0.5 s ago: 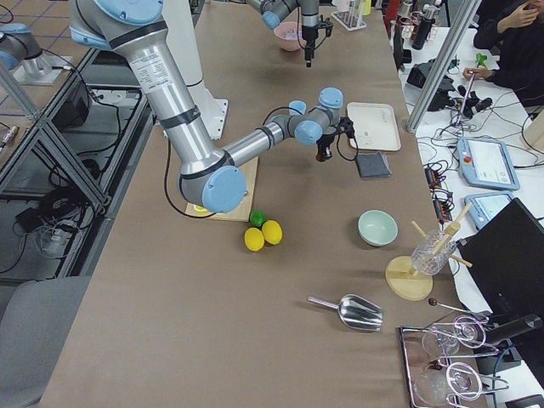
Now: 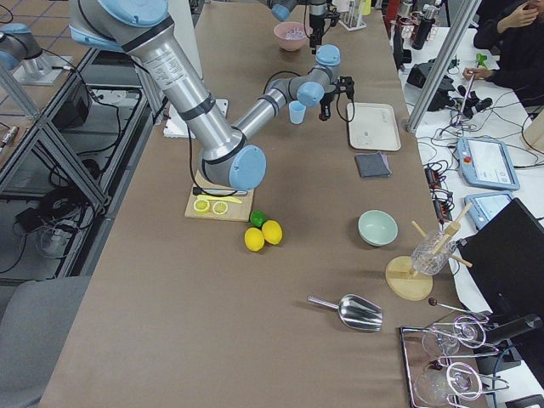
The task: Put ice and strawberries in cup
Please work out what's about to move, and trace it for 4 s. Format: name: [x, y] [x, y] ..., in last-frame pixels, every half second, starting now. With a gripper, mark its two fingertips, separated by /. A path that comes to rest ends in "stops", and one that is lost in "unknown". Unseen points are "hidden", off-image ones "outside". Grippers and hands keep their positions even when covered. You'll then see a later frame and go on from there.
small red strawberry: [324, 117] [315, 113] [306, 109] [297, 105] hidden hidden hidden hidden hidden
robot's left gripper: [318, 48]/[313, 56] [319, 45]/[313, 53] [319, 45]/[313, 53] [319, 45]/[313, 53] [321, 37]/[317, 46] [332, 7]/[328, 16] outside outside outside
robot's right gripper: [324, 116]/[325, 122] [305, 96]/[305, 101] [299, 97]/[300, 102] [298, 99]/[298, 106] [301, 90]/[302, 105] [315, 123]/[319, 140] [317, 179]/[324, 202] [308, 229]/[315, 257] [304, 239]/[311, 268]

